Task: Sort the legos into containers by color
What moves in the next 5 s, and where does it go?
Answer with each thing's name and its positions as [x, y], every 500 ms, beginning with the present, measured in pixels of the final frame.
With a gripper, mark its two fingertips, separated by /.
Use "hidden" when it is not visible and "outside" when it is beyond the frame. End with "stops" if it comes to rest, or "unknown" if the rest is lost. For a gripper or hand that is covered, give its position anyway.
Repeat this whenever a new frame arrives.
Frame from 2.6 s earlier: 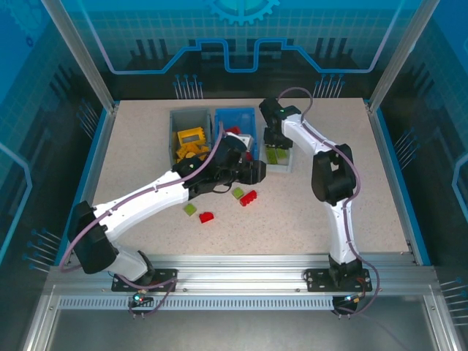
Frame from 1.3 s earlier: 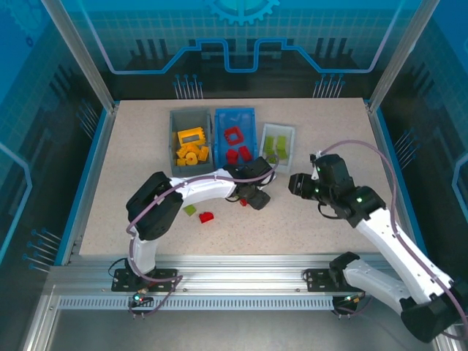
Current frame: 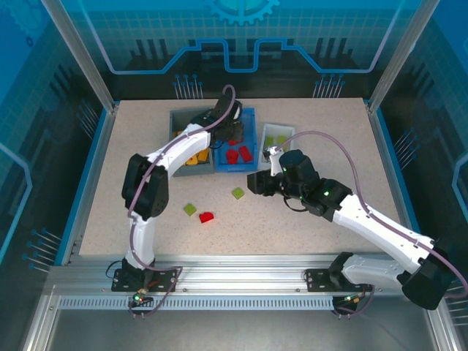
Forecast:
green square lego brick: [190, 210] [190, 210] [190, 210] [190, 210] [190, 210] hidden hidden hidden [281, 156] [283, 159] hidden
robot's left gripper: [233, 130]/[238, 131] [234, 124]/[238, 123] [238, 128]/[247, 124] [229, 126]/[238, 122] [166, 163]/[178, 157] [133, 209]/[145, 201] [135, 208]/[147, 200] [192, 174]/[203, 169] [237, 173]/[250, 174] [235, 173]/[249, 175] [202, 201]/[221, 203]
robot's right gripper: [248, 177]/[258, 175] [244, 173]/[254, 171] [240, 171]/[250, 169] [239, 175]/[250, 172] [190, 211]/[202, 201] [185, 216]/[195, 207] [194, 209]/[199, 204] [260, 148]/[267, 147] [272, 150]/[279, 150] [274, 151]/[285, 151] [259, 152]/[273, 150]

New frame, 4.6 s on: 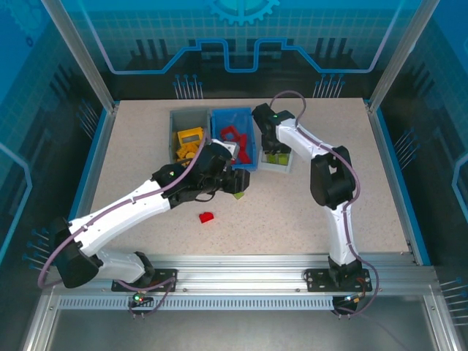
short red lego brick: [206, 217] [206, 217] [206, 217] [206, 217] [207, 219] [211, 216] hidden hidden [225, 148] stops
robot's left gripper: [231, 175]/[246, 177] [196, 210]/[216, 211] [191, 210]/[210, 215] [198, 211]/[214, 220] [203, 216]/[212, 220] [208, 213]/[213, 215] [228, 153]/[234, 154] [221, 140]/[226, 141] [220, 145]/[229, 147] [225, 139]/[229, 141] [227, 143]/[230, 144]
robot's right gripper: [274, 150]/[284, 150] [249, 168]/[263, 164] [244, 212]/[258, 205] [242, 220]/[256, 214] [243, 220]/[256, 215] [243, 218]/[256, 213] [255, 177]/[267, 177] [254, 161]/[265, 162] [254, 166]/[265, 167] [253, 173]/[264, 174] [251, 178]/[262, 178]

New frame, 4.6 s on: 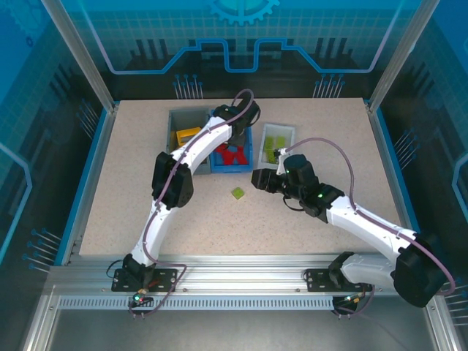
green square lego brick: [238, 193] hidden hidden hidden hidden hidden hidden [282, 155] stops
robot's left gripper: [225, 140]/[230, 141] [223, 145]/[227, 146] [192, 175]/[200, 174] [183, 183]/[190, 181] [188, 183]/[195, 181] [236, 161]/[243, 160] [250, 156]/[257, 156] [251, 157]/[258, 157] [215, 155]/[223, 154] [164, 196]/[185, 186] [129, 183]/[156, 172]
robot's right gripper: [253, 174]/[264, 174] [247, 182]/[259, 181] [234, 195]/[250, 187] [234, 198]/[244, 192] [241, 190]/[247, 186] [271, 151]/[278, 150] [275, 150]/[282, 150] [273, 150]/[286, 150] [285, 142]/[298, 143] [293, 187]/[319, 185] [334, 168]/[362, 178]

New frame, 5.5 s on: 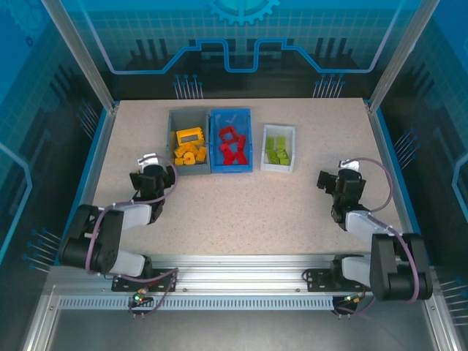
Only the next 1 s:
robot's right gripper: [327, 173]/[353, 178] [311, 166]/[336, 167] [307, 163]/[332, 161]

